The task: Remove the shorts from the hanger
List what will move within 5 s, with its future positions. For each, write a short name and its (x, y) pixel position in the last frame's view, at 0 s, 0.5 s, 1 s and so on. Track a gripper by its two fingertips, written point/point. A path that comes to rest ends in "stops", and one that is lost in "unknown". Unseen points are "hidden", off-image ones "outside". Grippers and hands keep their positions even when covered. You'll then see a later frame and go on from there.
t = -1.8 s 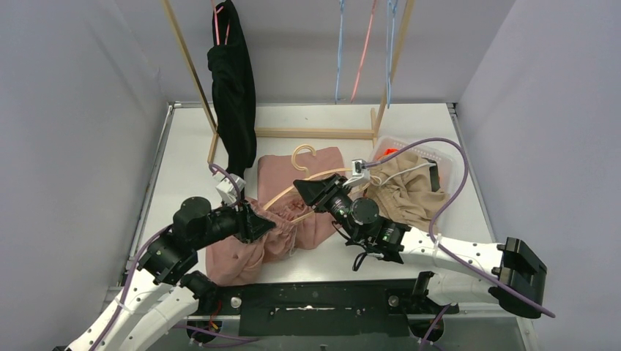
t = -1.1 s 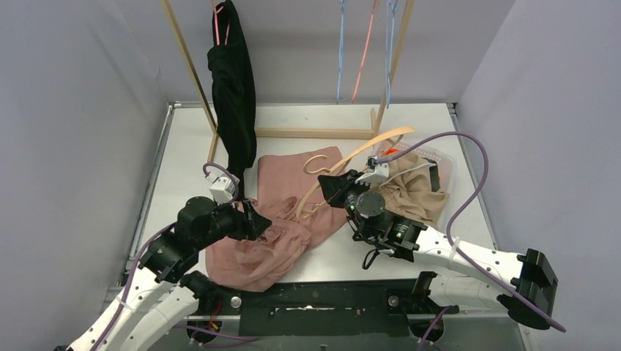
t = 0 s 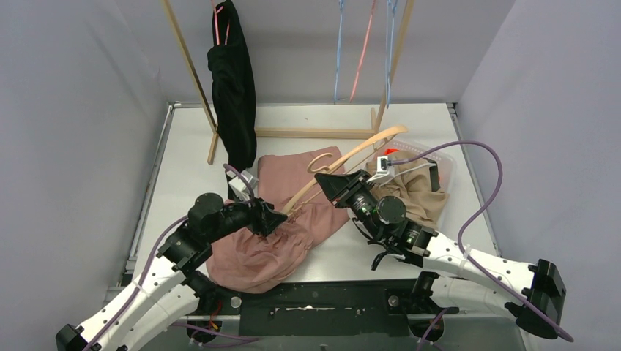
wooden hanger: (340, 169) (336, 169) (338, 173) (333, 177) (319, 177) (288, 151) (287, 111) (284, 108) (291, 130) (309, 168) (309, 182)
robot's left gripper: (274, 206)/(287, 215) (277, 212)/(288, 223) (281, 207)/(288, 215) (278, 212)/(282, 217) (265, 213)/(270, 216) (243, 196)/(250, 198) (237, 160)/(244, 162) (229, 104)/(232, 105) (233, 138)/(235, 139) (246, 178)/(249, 180) (246, 191)/(248, 193)
robot's right gripper: (317, 174)/(319, 174) (317, 172)/(319, 172) (315, 173)/(317, 173) (316, 172)/(317, 172) (308, 173)/(315, 175) (313, 170)/(324, 174) (334, 168)/(345, 174) (337, 170)/(349, 175) (332, 172)/(346, 177) (296, 170)/(313, 174) (270, 164)/(287, 172)

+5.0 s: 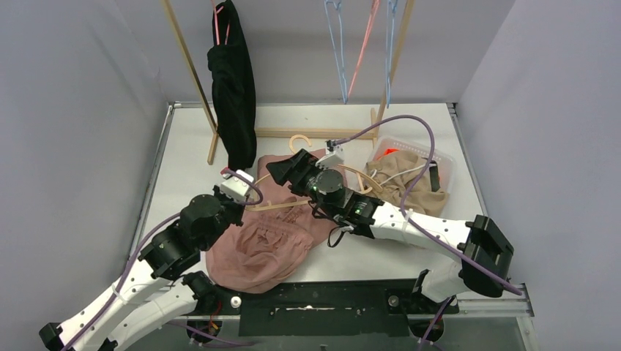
wooden hanger: (309, 182) (310, 180) (313, 174) (317, 168) (315, 169) (324, 170) (325, 171) (323, 168) (322, 167) (319, 167) (298, 161)
robot's left gripper: (246, 192)/(248, 193) (242, 188)/(244, 190) (244, 185)/(246, 187) (251, 190)/(255, 194) (247, 194)/(267, 211) (253, 197)/(273, 209) (273, 193)/(277, 200) (273, 209)/(275, 211) (274, 217)/(274, 218) (271, 209)/(273, 211) (258, 201)/(262, 203)
robot's right gripper: (269, 164)/(286, 172) (266, 159)/(280, 173) (271, 158)/(280, 170) (271, 158)/(273, 162) (269, 166)/(271, 169) (282, 164)/(283, 166) (281, 168)/(283, 170) (275, 167)/(277, 168) (273, 165)/(275, 166) (275, 162)/(277, 164) (277, 167)/(284, 173)

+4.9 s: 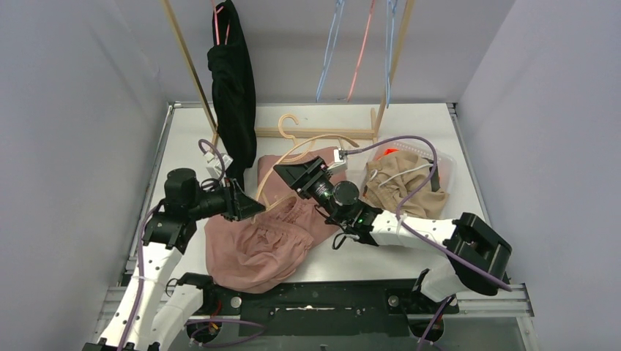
wooden hanger: (302, 166) (274, 132) (261, 79) (282, 45) (287, 27) (285, 20) (292, 23) (288, 29) (292, 37) stops
robot's left gripper: (261, 205)/(264, 206) (241, 174)/(247, 175) (232, 123)/(239, 124) (252, 89)/(259, 91) (253, 83)/(260, 85) (253, 67)/(261, 69) (263, 75)/(270, 77) (248, 88)/(275, 96) (238, 107)/(265, 118) (224, 158)/(250, 166) (214, 183)/(240, 185)
robot's right gripper: (275, 166)/(282, 172) (300, 166)/(309, 174) (337, 168)/(348, 179) (342, 171)/(356, 183) (342, 172)/(356, 184) (342, 172)/(356, 184) (343, 172)/(357, 184) (337, 173)/(355, 183) (323, 181)/(347, 180) (282, 217)/(306, 200) (263, 235)/(289, 225)

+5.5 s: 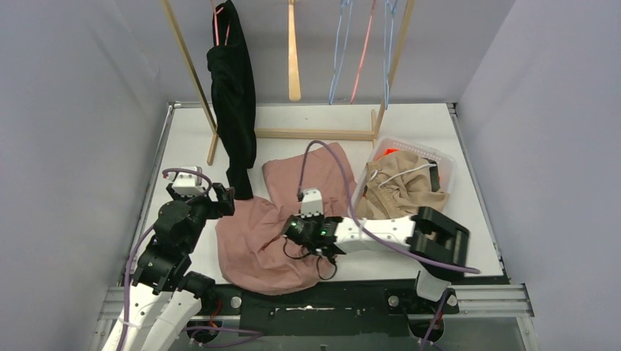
pink shorts: (286, 222) (286, 225) (286, 227) (286, 227) (282, 228) (281, 233) (307, 224) (344, 206) (394, 175) (425, 170) (409, 189)
robot's right gripper: (309, 228)/(311, 228) (318, 191)/(321, 190) (302, 211)/(319, 210) (295, 211)/(325, 210) (295, 219)/(317, 217) (307, 222)/(312, 222) (313, 198)/(318, 197) (356, 170)/(361, 170) (427, 123)/(433, 125) (473, 114)/(480, 117) (424, 157)/(429, 159)

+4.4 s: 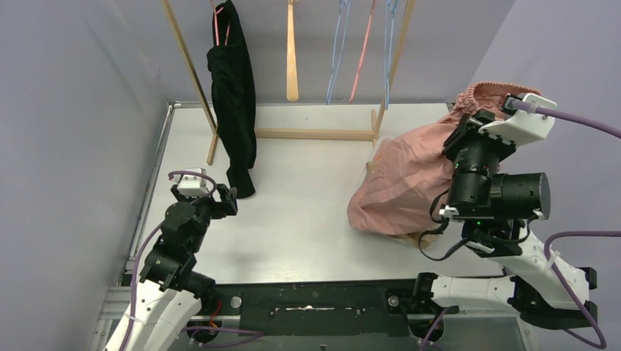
pink shorts: (427, 167) (411, 186) (402, 190) (407, 179) (394, 194) (396, 194) (400, 191) (403, 188) (403, 186) (404, 184) (405, 181)
robot's right gripper: (466, 114)/(473, 117) (438, 138)/(443, 140) (408, 151)/(413, 152) (436, 129)/(440, 131) (421, 170)/(425, 173) (420, 163)/(441, 174) (380, 178)/(403, 180) (334, 215)/(357, 202) (342, 226)/(356, 215) (345, 206)/(347, 205) (399, 175)/(401, 176)

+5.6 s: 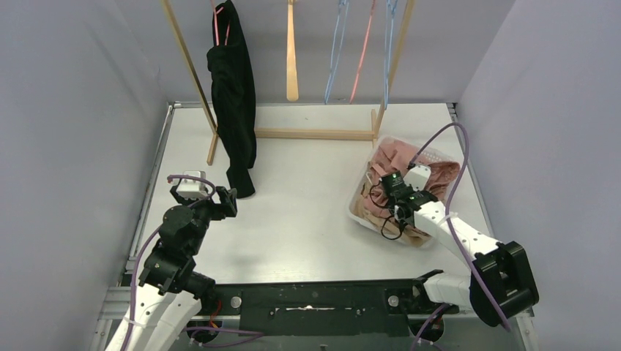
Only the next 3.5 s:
pink shorts: (408, 181) (400, 186) (393, 190) stops
white plastic basket: (405, 191) (397, 193) (392, 195) stops
tan shorts: (402, 201) (394, 203) (389, 205) stops
robot's left gripper: (206, 188)/(234, 188) (206, 188)/(234, 188) (206, 188)/(234, 188) (207, 188)/(234, 188) (207, 189)/(235, 189) (206, 177)/(235, 175) (192, 160)/(223, 150) (164, 158)/(196, 142)
robot's right gripper: (398, 206)/(400, 207) (378, 195)/(391, 199) (377, 167)/(394, 172) (375, 190)/(389, 196) (375, 163)/(396, 172) (376, 165)/(399, 176) (410, 155)/(442, 169) (450, 131)/(481, 148)

